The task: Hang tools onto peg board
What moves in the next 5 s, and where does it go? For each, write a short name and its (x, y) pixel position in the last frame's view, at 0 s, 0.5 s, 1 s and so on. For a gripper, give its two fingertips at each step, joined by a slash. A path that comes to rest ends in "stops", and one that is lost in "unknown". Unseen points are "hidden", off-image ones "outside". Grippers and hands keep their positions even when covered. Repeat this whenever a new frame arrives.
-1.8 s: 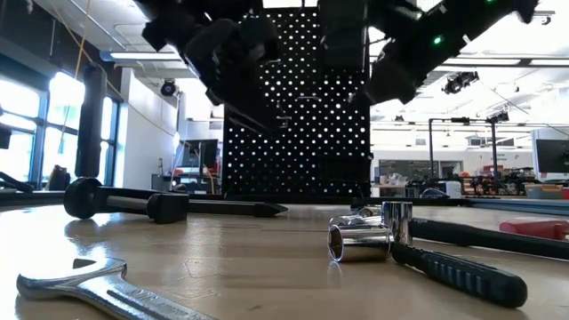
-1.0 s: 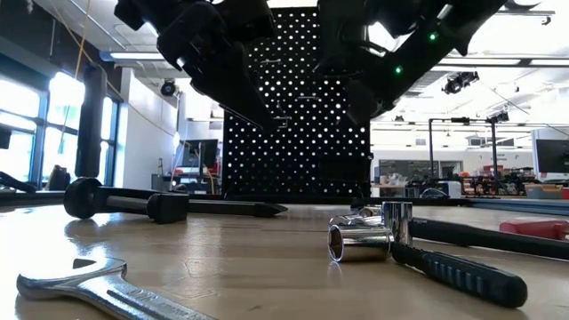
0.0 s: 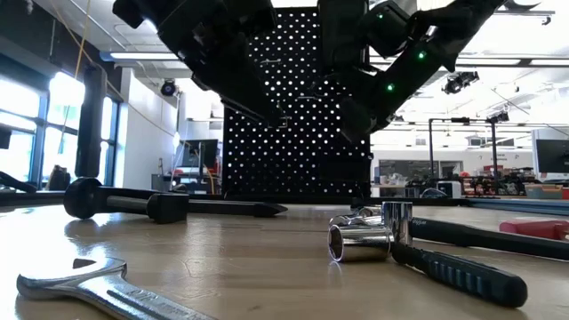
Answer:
small chrome socket: (367, 215) (367, 215) (367, 215) (367, 215) (367, 215) hidden hidden hidden hidden (343, 82) (344, 58)
robot's left gripper: (282, 113)/(278, 105) (312, 147)/(314, 144) (334, 155)/(340, 153) (341, 186)/(351, 192) (351, 190)/(363, 193) (353, 192)/(363, 193) (359, 207)/(372, 209) (362, 212)/(366, 214) (353, 171)/(355, 171) (351, 78)/(351, 71) (354, 42)/(352, 32)
robot's right gripper: (334, 147)/(341, 144) (333, 133)/(338, 130) (357, 97)/(359, 97) (374, 95)/(375, 93) (380, 92)/(380, 90) (380, 91)/(380, 90) (379, 91)/(380, 90) (382, 93)/(383, 91) (392, 64)/(392, 61) (397, 28)/(390, 28) (370, 34)/(362, 29)

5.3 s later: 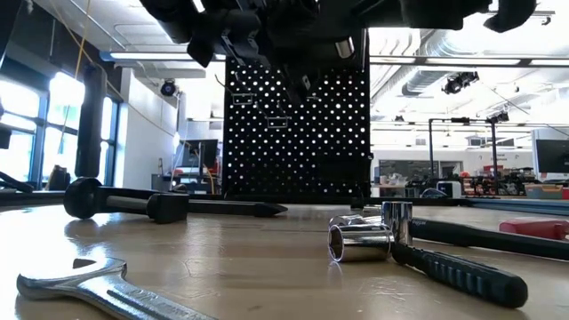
small chrome socket: (345, 47) (343, 42) (342, 45) (341, 47) (312, 98) (277, 161) (242, 224) (266, 238) (301, 239) (316, 238) (316, 239)
black-handled screwdriver: (445, 268) (445, 268) (445, 268) (445, 268) (445, 268) (445, 268) (445, 268) (445, 268) (446, 269) (450, 269) (456, 268)
robot's left gripper: (353, 38)/(350, 27) (352, 32)/(349, 20) (351, 32)/(348, 20) (350, 37)/(347, 22) (350, 47)/(343, 20) (321, 87)/(318, 80) (209, 169)/(190, 162) (262, 230)/(231, 233) (282, 222)/(251, 220) (316, 217)/(307, 216) (340, 235)/(340, 241)
robot's right gripper: (357, 24)/(351, 17) (340, 44)/(335, 34) (335, 49)/(334, 43) (337, 49)/(336, 46) (341, 52)/(341, 52) (342, 61)/(342, 61) (374, 98)/(372, 98) (382, 113)/(359, 117) (381, 100)/(361, 106) (382, 102)/(362, 107) (384, 106)/(364, 111)

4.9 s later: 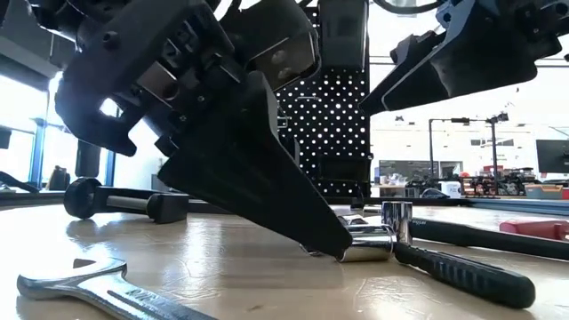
small chrome socket: (316, 239) hidden hidden (304, 181) (311, 154) (318, 126) (322, 109) hidden hidden hidden hidden
black-handled screwdriver: (450, 269) (480, 263) stops
robot's left gripper: (344, 232)/(344, 235) (323, 252)/(321, 257) (316, 217)/(312, 220) (324, 176)/(323, 176) (344, 156)/(346, 157) (353, 122)/(358, 122) (341, 114)/(346, 114) (337, 139)/(343, 140) (340, 132)/(349, 134) (350, 149)/(357, 153) (348, 169)/(352, 174)
robot's right gripper: (384, 106)/(364, 110) (384, 106)/(364, 111) (394, 108)/(371, 112) (431, 124)/(394, 127) (413, 144)/(393, 142) (494, 170)/(470, 166) (485, 157)/(465, 154) (475, 151)/(458, 148) (475, 149)/(457, 147) (464, 157)/(452, 154) (429, 172)/(424, 167)

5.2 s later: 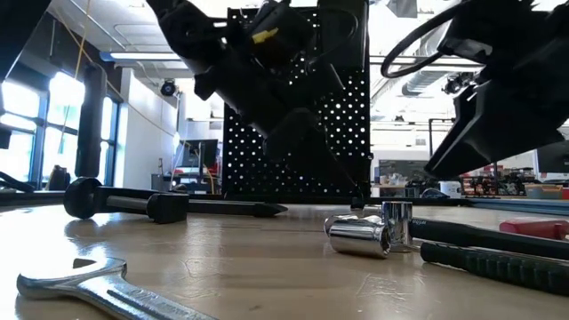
large chrome socket: (360, 238) (357, 239) (353, 240) (350, 242) (343, 244) (331, 249) (301, 258) (271, 268) (242, 277) (214, 283) (215, 283)
small chrome socket: (375, 212) (375, 212) (375, 212) (375, 212) hidden hidden hidden hidden (303, 13) hidden hidden
robot's left gripper: (350, 173)/(352, 176) (360, 163)/(360, 164) (360, 164)/(358, 164) (379, 188)/(378, 188) (379, 212)/(379, 213) (383, 202)/(383, 202) (410, 98)/(410, 93) (400, 16)/(399, 8) outside outside outside
robot's right gripper: (435, 175)/(429, 170) (445, 171)/(437, 168) (442, 170)/(436, 167) (445, 168)/(438, 166) (445, 168)/(439, 165) (444, 160)/(436, 156) (413, 81)/(409, 74) outside outside outside outside

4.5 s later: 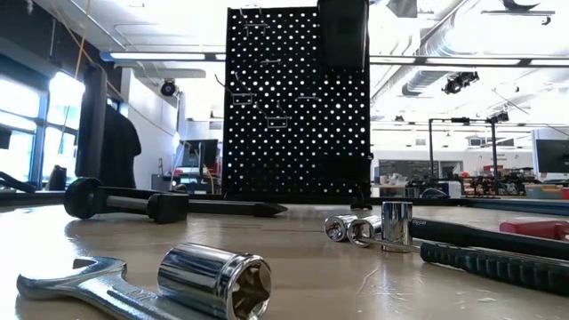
robot's right gripper: outside outside outside (385, 8)/(381, 8) (324, 8)/(326, 0) outside outside outside outside outside outside

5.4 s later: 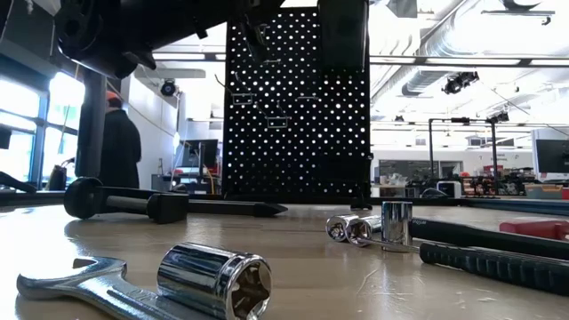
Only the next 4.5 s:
robot's left gripper: outside outside outside outside (324, 57)/(324, 40) (303, 110)/(301, 98) (289, 128)/(282, 119) (300, 104)/(292, 95) (298, 105)/(290, 96) (297, 112)/(290, 101)
robot's right gripper: outside outside outside (322, 13)/(326, 9) (323, 75)/(326, 71) (331, 125)/(334, 121) (334, 142)/(337, 140) (334, 148)/(338, 145) stops

